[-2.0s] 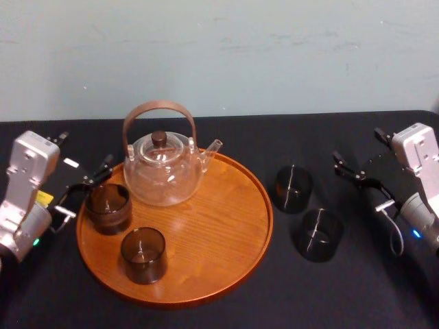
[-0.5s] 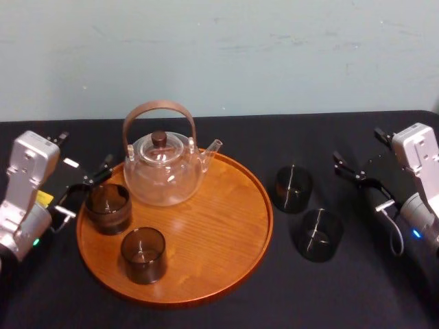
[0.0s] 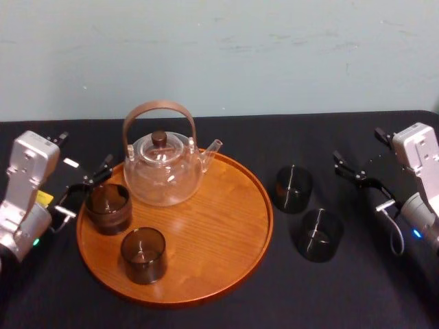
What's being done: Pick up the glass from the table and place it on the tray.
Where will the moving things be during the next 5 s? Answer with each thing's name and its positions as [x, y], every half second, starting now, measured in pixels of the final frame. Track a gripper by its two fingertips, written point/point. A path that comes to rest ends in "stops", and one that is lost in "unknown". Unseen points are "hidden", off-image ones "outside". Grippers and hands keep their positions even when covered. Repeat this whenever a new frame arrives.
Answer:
robot's right gripper: [338, 151]/[377, 130] [347, 161]/[385, 140] [358, 186]/[396, 165] [362, 222]/[398, 198] [351, 257]/[383, 227] [342, 261]/[373, 230] [331, 253]/[360, 224] [324, 253]/[353, 225] [319, 247]/[348, 221] [310, 244]/[338, 218] [302, 241]/[329, 215]

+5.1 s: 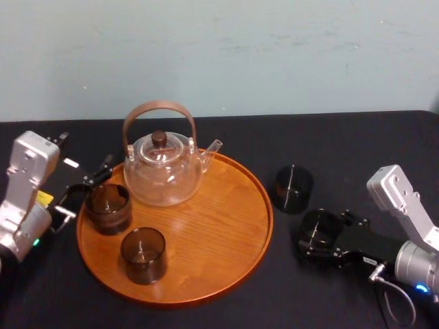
smoky glass cup: [319, 235] [319, 235] [319, 235] [315, 231] [298, 219] [274, 215] [248, 218] [226, 222] [220, 230] [219, 236] [219, 239]
robot's right gripper: [301, 241]/[328, 214] [302, 240]/[328, 215] [303, 239]/[327, 215] [301, 238]/[324, 212] [281, 224]/[301, 193] [250, 218]/[269, 187] [228, 224]/[246, 192] [209, 230]/[227, 198] [203, 240]/[221, 209] [202, 245]/[220, 214] [203, 248]/[221, 218]

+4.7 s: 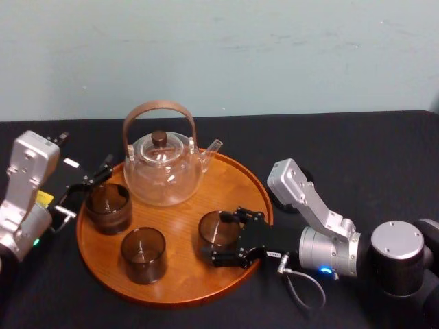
robot's right gripper: [202, 246]/[220, 216] [203, 248]/[221, 218] [202, 249]/[222, 216] [206, 248]/[226, 215] [233, 253]/[252, 218] [266, 258]/[286, 223] [300, 220]/[328, 196] [308, 209]/[338, 191] [299, 202]/[329, 185] [288, 194]/[316, 176] [277, 193]/[305, 174]

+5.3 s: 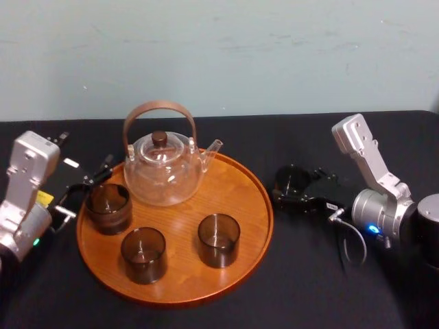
smoky glass cup: [293, 189] [292, 188] [292, 188] [276, 178] [261, 168] [241, 175] [232, 184] [231, 191] stops
robot's right gripper: [275, 190]/[303, 172] [277, 190]/[302, 173] [277, 189]/[302, 173] [276, 175]/[301, 157] [249, 168]/[273, 146] [225, 180]/[247, 156] [217, 190]/[238, 167] [217, 195]/[238, 173] stops

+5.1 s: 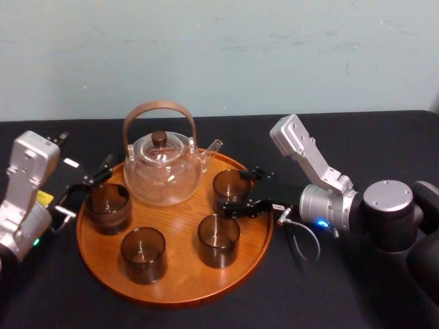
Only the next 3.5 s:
robot's right gripper: [217, 198]/[240, 173] [225, 198]/[248, 173] [252, 202]/[275, 175] [285, 186]/[313, 162] [315, 167]/[349, 148] [316, 171]/[351, 154] stops

